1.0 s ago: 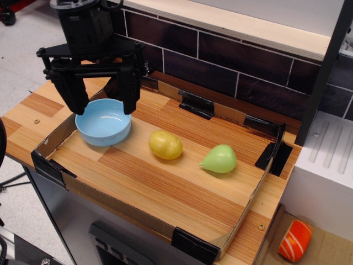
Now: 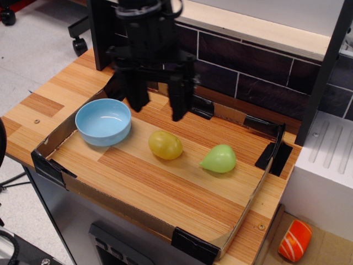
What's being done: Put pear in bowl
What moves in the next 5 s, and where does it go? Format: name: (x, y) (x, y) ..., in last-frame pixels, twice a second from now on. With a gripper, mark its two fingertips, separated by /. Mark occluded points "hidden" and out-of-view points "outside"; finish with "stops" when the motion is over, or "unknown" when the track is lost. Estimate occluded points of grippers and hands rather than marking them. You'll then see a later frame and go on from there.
green toy pear: (219, 159) (219, 159) (219, 159) (220, 158) (217, 148) (208, 123) (180, 97) (121, 69) (110, 83) (112, 108) (113, 123)
black robot gripper: (138, 110)/(177, 119) (177, 111)/(204, 133) (199, 121)/(219, 147) (210, 138)/(228, 161) (214, 140)/(230, 160) (205, 117)/(221, 136) (175, 92)/(193, 110) (114, 65)/(134, 81) (102, 74)/(122, 91) (102, 93)/(122, 110) (101, 105)/(122, 122)

